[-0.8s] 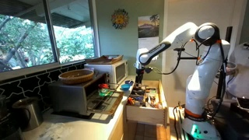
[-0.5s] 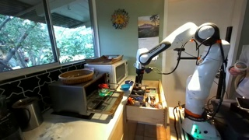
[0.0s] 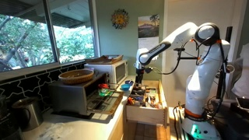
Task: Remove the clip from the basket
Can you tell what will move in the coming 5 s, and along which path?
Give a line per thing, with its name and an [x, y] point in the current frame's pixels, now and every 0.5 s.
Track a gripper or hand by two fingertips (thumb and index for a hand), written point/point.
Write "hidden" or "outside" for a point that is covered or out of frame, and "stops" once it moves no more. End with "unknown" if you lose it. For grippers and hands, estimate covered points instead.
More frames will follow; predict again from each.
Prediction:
operator's hand: [228, 68]/[230, 72] [246, 58]/[247, 63] [242, 66]/[244, 71] [238, 75]/[239, 81] [233, 83]/[235, 90] [234, 77]/[236, 82] [231, 84]/[232, 89] [230, 86]/[230, 91] [235, 75]/[236, 81] stops
gripper: [140, 83]/[138, 86] [129, 77]/[126, 79] [109, 54]/[103, 53] [105, 52]/[99, 51] [92, 55]/[86, 55] [86, 61]/[81, 63] [87, 63]/[81, 64] [84, 68]/[79, 69] [84, 70]/[78, 71] [84, 70]/[76, 71] [83, 75]/[76, 75]

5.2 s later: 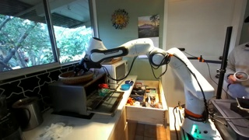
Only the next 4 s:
small metal clip: [77, 75] [78, 75] [78, 73] [88, 68] [99, 63] [105, 65] [104, 68] [102, 68] [101, 70]
operator's hand: [236, 76]/[238, 81] [236, 75]/[238, 81] [238, 64]/[241, 68] [235, 61]/[237, 65] [232, 57]/[234, 61] [231, 64]/[233, 68] [233, 65]/[234, 70] stops
gripper: [82, 75]/[76, 75] [80, 74]/[77, 74] [77, 71]/[77, 71] [79, 60]/[78, 60] [97, 62]/[97, 62] [106, 63]/[105, 63] [105, 69]/[105, 69] [103, 67]/[102, 67] [102, 69]/[101, 69]

